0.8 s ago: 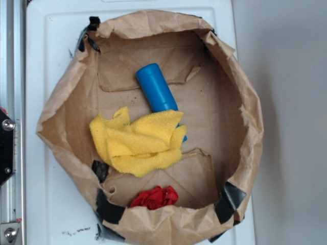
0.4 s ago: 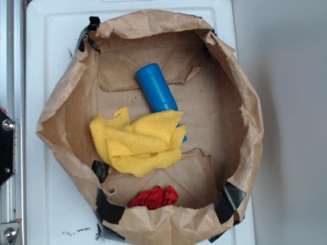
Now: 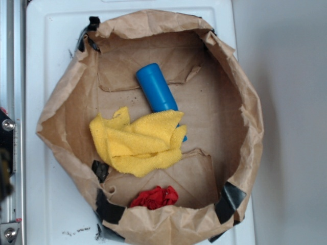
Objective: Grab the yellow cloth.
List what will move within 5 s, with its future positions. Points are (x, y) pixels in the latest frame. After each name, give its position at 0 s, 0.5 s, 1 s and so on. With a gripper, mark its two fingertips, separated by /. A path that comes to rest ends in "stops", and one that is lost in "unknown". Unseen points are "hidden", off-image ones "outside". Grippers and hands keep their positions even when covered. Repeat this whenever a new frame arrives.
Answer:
yellow cloth: (137, 142) (137, 142) (137, 142) (137, 142) (137, 142) (137, 142) (137, 142) (136, 142) (135, 143) (135, 144) (179, 126)
robot gripper: outside (61, 145)/(59, 210) (110, 141)/(110, 205) (123, 140)/(123, 203) (144, 124)/(142, 186) (168, 111)/(164, 174) (159, 115)/(154, 169) (141, 122)/(135, 164) (127, 140)/(124, 152) (123, 141)/(120, 153) (156, 121)/(154, 136)

